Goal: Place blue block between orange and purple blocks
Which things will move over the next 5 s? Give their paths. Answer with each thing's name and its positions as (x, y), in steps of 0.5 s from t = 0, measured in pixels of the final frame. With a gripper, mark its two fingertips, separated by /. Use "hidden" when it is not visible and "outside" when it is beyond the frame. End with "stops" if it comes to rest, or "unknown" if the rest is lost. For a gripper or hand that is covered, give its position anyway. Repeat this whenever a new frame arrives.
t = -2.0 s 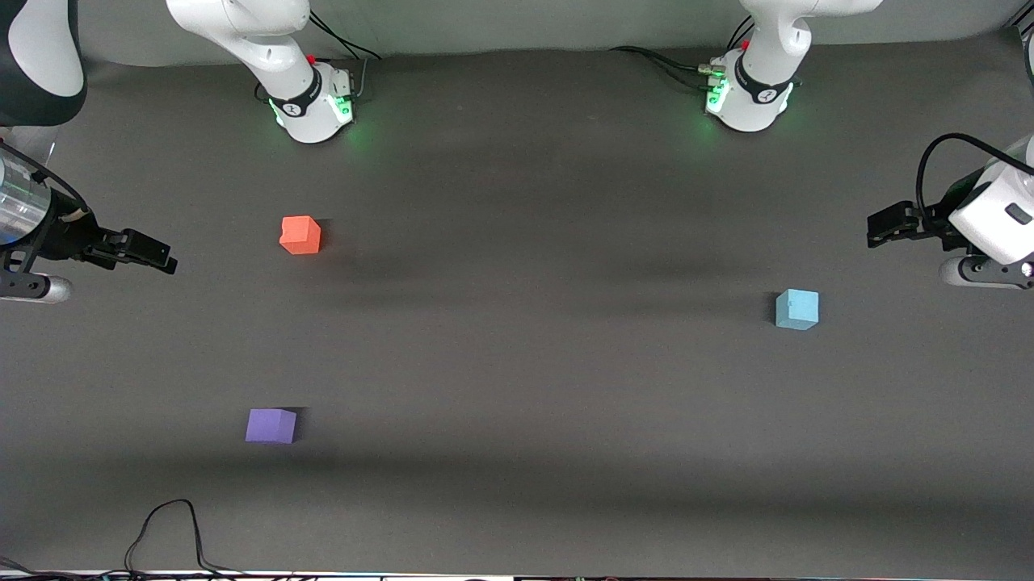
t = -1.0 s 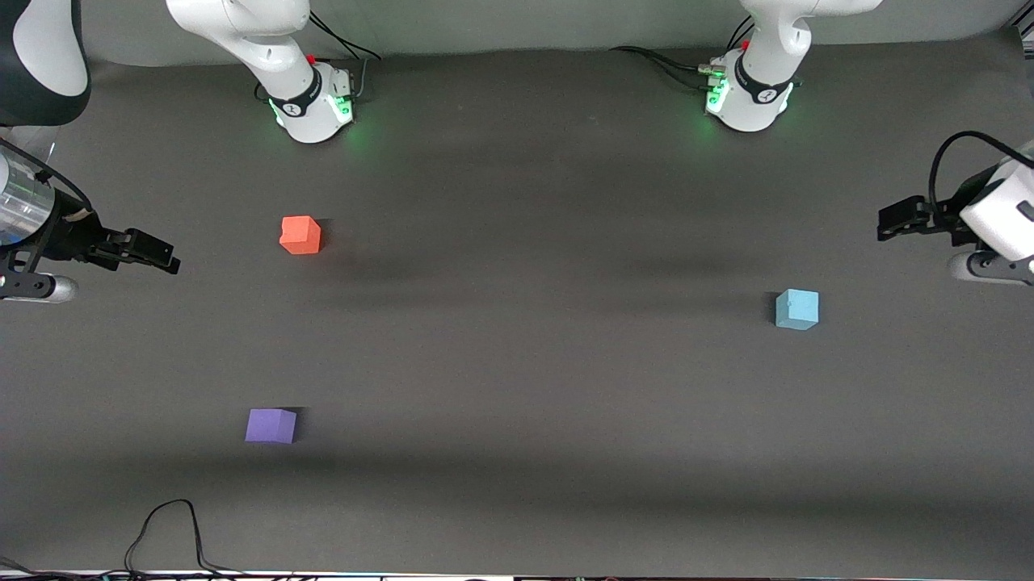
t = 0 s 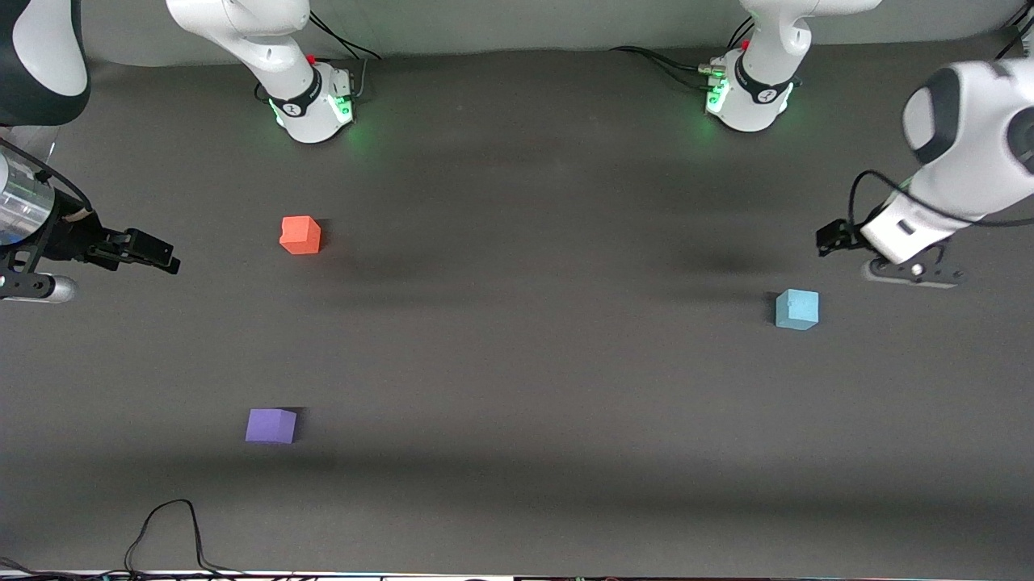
light blue block: (796, 308) (796, 308) (796, 308) (799, 308) (801, 307) (762, 294) (594, 264) (528, 275) (515, 278) stops
robot's left gripper: (823, 252)/(877, 257) (794, 288)/(842, 294) (778, 302)/(823, 308) (781, 302)/(809, 306) (801, 301)/(830, 305) (745, 287)/(777, 288) (554, 261)/(583, 260) (503, 276)/(528, 276) (490, 275)/(531, 274) (559, 290)/(609, 288) (804, 317)/(861, 315)
robot's right gripper: (120, 265)/(175, 268) (120, 265)/(175, 268) (120, 265)/(175, 268) (120, 265)/(175, 268) (120, 265)/(175, 268) (119, 265)/(174, 268) (119, 265)/(174, 268) (113, 265)/(167, 269) (115, 265)/(168, 269) (144, 268)/(192, 270) (291, 279)/(342, 277)

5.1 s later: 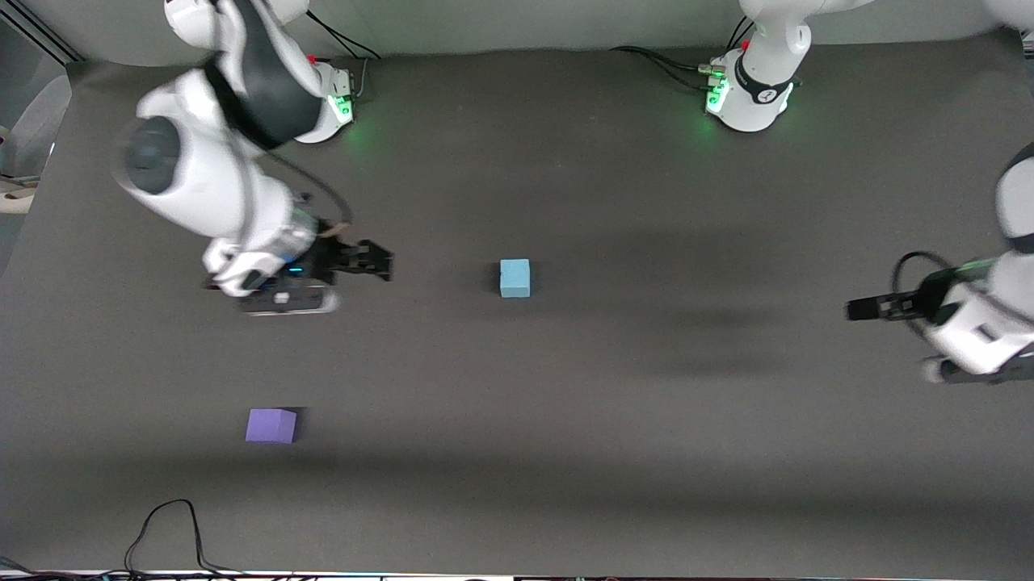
light blue block: (515, 278) (515, 278) (515, 278) (515, 278) (514, 278) (492, 282) (389, 300) (263, 323) (262, 324) (282, 328) (291, 328)
robot's left gripper: (847, 313)/(906, 309) (910, 259)/(981, 253) (894, 254)/(965, 249) (892, 240)/(963, 235) (892, 238)/(962, 234) (890, 236)/(960, 236) stops
robot's right gripper: (331, 279)/(382, 276) (454, 276)/(503, 273) (485, 286)/(529, 288) (493, 276)/(534, 280) (495, 277)/(526, 280) (490, 281)/(515, 284) (377, 301)/(407, 303) (242, 320)/(270, 319) (250, 324)/(274, 322) (269, 327)/(293, 326) (279, 328)/(301, 327)

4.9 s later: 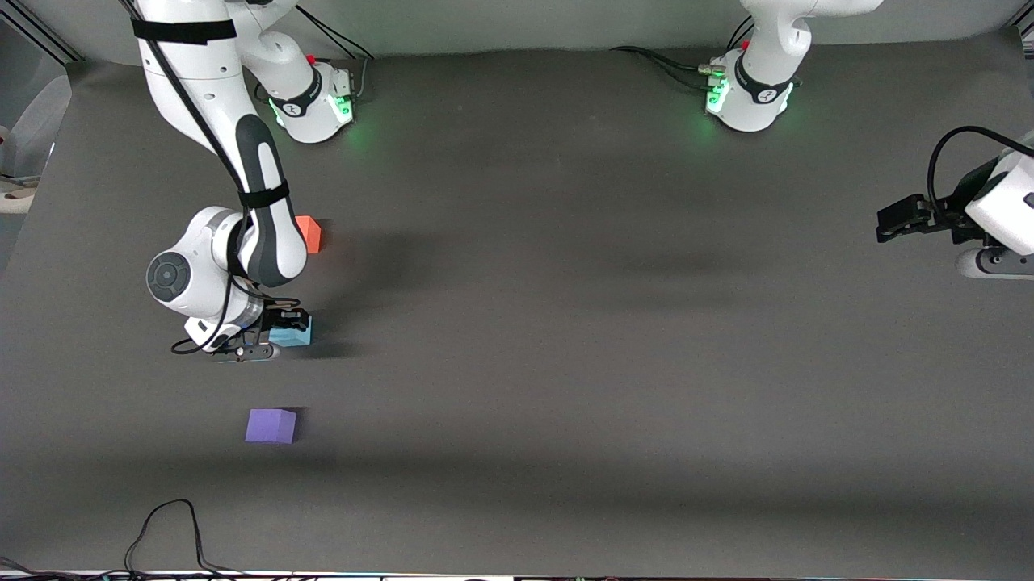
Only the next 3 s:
robot's right gripper: (279, 328)/(301, 327) (270, 328)/(309, 327) (249, 336)/(289, 335) (217, 341)/(261, 335) (185, 306)/(234, 302) (135, 264)/(190, 257) (94, 233)/(154, 229)

